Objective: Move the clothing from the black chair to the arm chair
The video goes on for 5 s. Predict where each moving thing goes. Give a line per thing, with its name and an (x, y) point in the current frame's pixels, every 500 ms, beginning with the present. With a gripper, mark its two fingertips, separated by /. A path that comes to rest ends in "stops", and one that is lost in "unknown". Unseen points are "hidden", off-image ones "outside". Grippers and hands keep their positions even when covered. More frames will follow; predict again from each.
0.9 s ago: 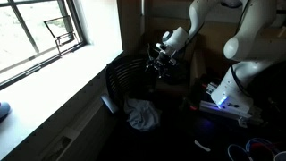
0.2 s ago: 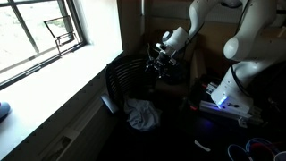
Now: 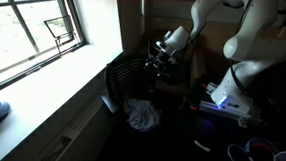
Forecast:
black two-finger gripper: (145, 68)/(158, 76) (149, 77)/(160, 85) (147, 81)/(159, 90) (138, 91)/(150, 97) (131, 98)/(144, 102) (133, 101)/(146, 104) (136, 107)/(149, 110) (133, 110)/(146, 113) (133, 111)/(146, 115) (135, 112)/(144, 115) (139, 114)/(141, 114)

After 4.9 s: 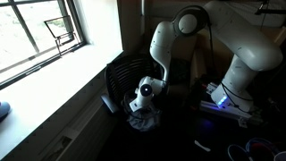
light blue-grey garment: (142, 114) (142, 114) (138, 108) (141, 91) (143, 75) (146, 59) (153, 49) (161, 38) (173, 29) (177, 50) (185, 58)
black two-finger gripper: (139, 114)/(141, 114) (138, 112)/(140, 113) (133, 97)/(135, 98) (136, 76)/(138, 77) (139, 56)/(140, 57) (142, 36)/(144, 38) (151, 26)/(153, 27) (161, 15)/(163, 17) (173, 10)/(175, 11) (183, 31)/(185, 32) (185, 39)/(192, 42)

